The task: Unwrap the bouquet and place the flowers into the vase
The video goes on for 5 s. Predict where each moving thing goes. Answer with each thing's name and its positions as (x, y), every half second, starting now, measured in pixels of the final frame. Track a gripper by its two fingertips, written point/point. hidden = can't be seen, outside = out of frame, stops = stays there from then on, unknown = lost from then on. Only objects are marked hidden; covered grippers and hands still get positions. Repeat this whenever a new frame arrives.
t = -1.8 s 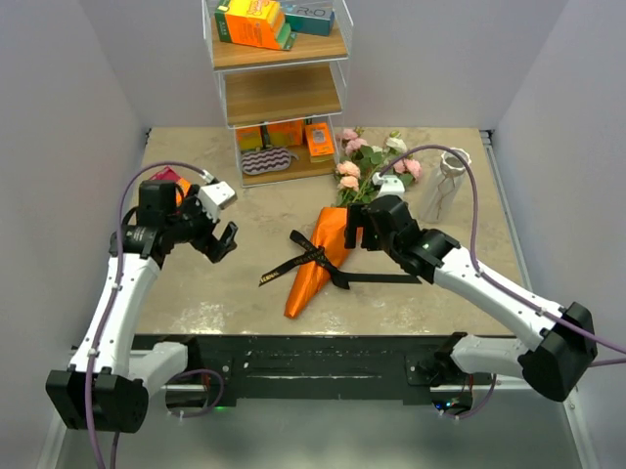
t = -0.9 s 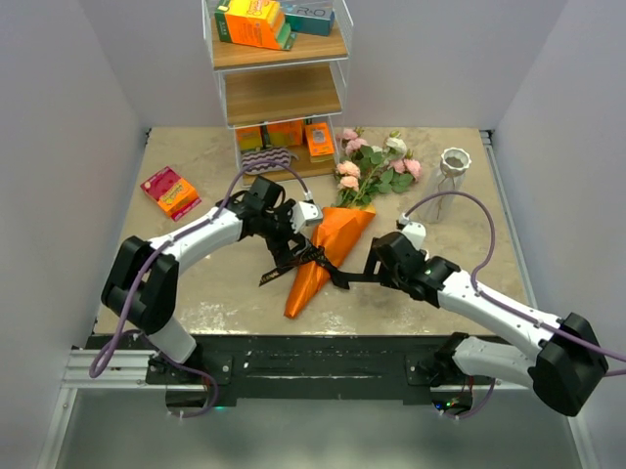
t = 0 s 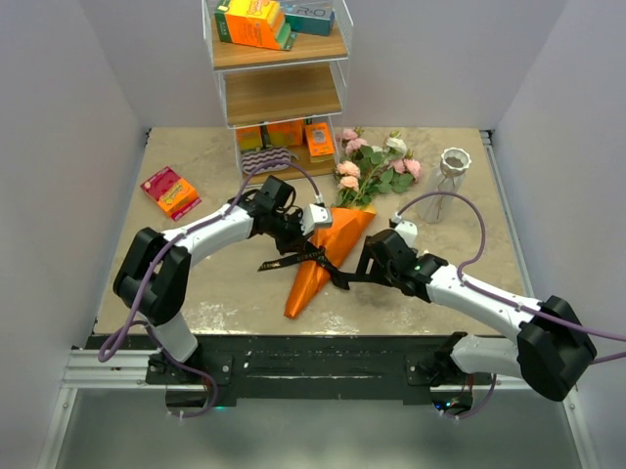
black ribbon with gold lettering: (328, 265) (328, 265) (328, 265) (328, 265) (328, 264) (322, 259) stops
robot's left gripper: (304, 251)/(304, 251) (300, 245)/(304, 263) (301, 244)/(303, 266) (305, 251)/(306, 270) (308, 259)/(308, 259) (282, 232)/(282, 232) (279, 233)/(279, 233) (275, 229)/(275, 229) (273, 227)/(273, 227) stops
robot's right gripper: (359, 268)/(387, 275) (359, 267)/(387, 274) (357, 265)/(385, 271) (358, 263)/(385, 269) (358, 262)/(384, 268) (354, 266)/(380, 270) (339, 263)/(363, 259) (339, 279)/(359, 275) (338, 276)/(357, 271) (331, 283)/(348, 276) (345, 272)/(345, 272)

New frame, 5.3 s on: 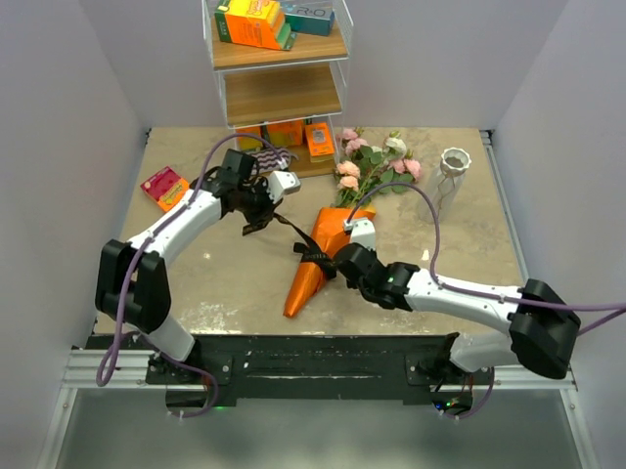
black ribbon with gold lettering: (318, 256) (311, 249) (301, 260) stops
robot's left gripper: (272, 218)/(272, 218) (218, 207)/(218, 207) (158, 208)/(187, 226) (257, 177)/(272, 209) (322, 198)/(326, 220) (332, 197)/(336, 218) (334, 211)/(334, 217) (336, 207)/(336, 207) (335, 197)/(335, 212) (332, 206)/(333, 217) (332, 213)/(332, 216)
robot's right gripper: (353, 267)/(353, 267) (413, 242)/(413, 242) (432, 238)/(465, 252) (427, 209)/(462, 224) (400, 206)/(433, 211) (389, 200)/(420, 201) (383, 202)/(413, 202) (386, 203)/(413, 202) (385, 204)/(413, 204) stops

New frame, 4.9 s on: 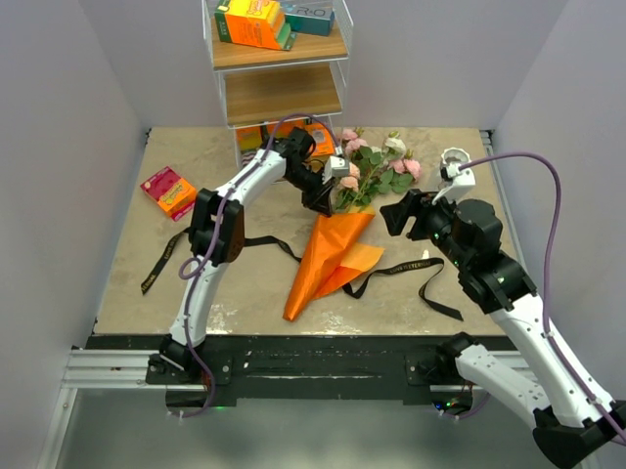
orange wrapping paper: (331, 259) (331, 259) (329, 262) (329, 261) (329, 261) (329, 262) (328, 262) (329, 255) (332, 249) (333, 245) (338, 248)
robot's left gripper: (332, 213)/(332, 215) (331, 210)/(331, 221) (330, 218)/(330, 218) (339, 201)/(339, 201) (317, 210)/(320, 225) (323, 214)/(326, 222) (328, 220)/(328, 220) (335, 198)/(335, 198) (345, 198)/(353, 225) (276, 207)/(295, 225) (296, 223)/(312, 242)

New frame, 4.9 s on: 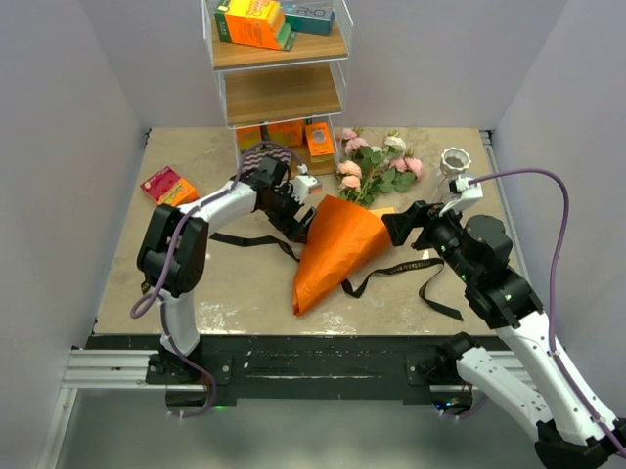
orange wrapping paper: (336, 247) (346, 253) (343, 250) (343, 249) (351, 253) (356, 257) (356, 257) (356, 259) (364, 267) (368, 272) (368, 276)
robot's left gripper: (290, 224)/(307, 242) (322, 232)/(334, 254) (305, 229)/(320, 251) (304, 249)/(318, 265) (313, 255)/(325, 266) (329, 250)/(339, 265) (320, 242)/(333, 260) (324, 249)/(337, 266) (350, 262)/(359, 281) (371, 291)/(362, 313) (351, 271)/(354, 296)
robot's right gripper: (384, 215)/(413, 211) (385, 215)/(414, 211) (385, 215)/(414, 211) (385, 217)/(414, 213) (385, 215)/(414, 212) (387, 207)/(416, 203) (391, 204)/(420, 200) (391, 204)/(420, 200) (393, 206)/(421, 202) (406, 191)/(437, 187) (409, 192)/(441, 194)

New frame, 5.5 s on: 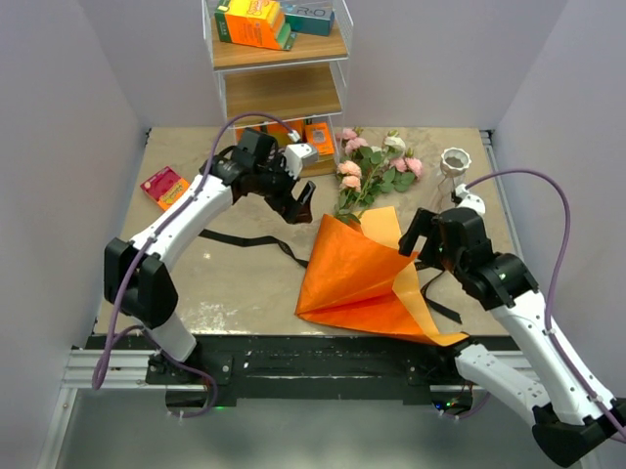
orange wrapping paper: (369, 280) (366, 279) (363, 277) (355, 276) (343, 274) (335, 270) stops
robot's left gripper: (293, 199)/(312, 219) (278, 190)/(298, 210) (268, 183)/(290, 204) (192, 156)/(223, 164) (168, 143)/(202, 153) (166, 135)/(201, 145) (281, 199)/(295, 219) (292, 215)/(304, 234) (300, 226)/(306, 240) (307, 232)/(307, 232) (297, 237)/(297, 237)
robot's right gripper: (401, 241)/(435, 252) (389, 262)/(406, 269) (371, 241)/(371, 241) (279, 228)/(279, 228) (202, 231)/(223, 224) (225, 169)/(255, 163) (322, 152)/(352, 149) (350, 183)/(377, 177) (355, 196)/(381, 189) (354, 197)/(379, 190) (351, 192)/(380, 186)

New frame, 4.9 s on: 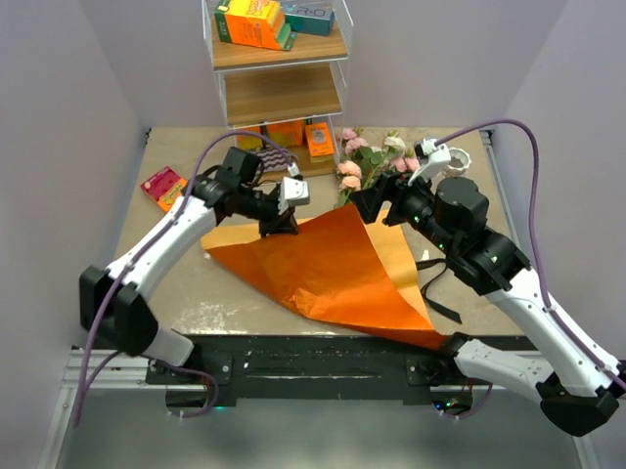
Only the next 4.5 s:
orange wrapping paper: (334, 270) (337, 276) (330, 280) (328, 282) (324, 288) (314, 305) (308, 318) stops
robot's left gripper: (299, 231)/(299, 231) (275, 286)/(275, 286) (257, 297)/(255, 301) (263, 261)/(263, 274) (262, 155)/(279, 174) (278, 145)/(304, 168) (263, 194)/(286, 220) (251, 212)/(271, 234) stops
robot's right gripper: (352, 193)/(379, 187) (348, 195)/(376, 190) (343, 205)/(372, 203) (319, 255)/(343, 247) (299, 302)/(318, 288) (297, 298)/(322, 282) (346, 214)/(361, 215) (347, 193)/(353, 194) (356, 190)/(361, 191) (354, 200)/(361, 201)

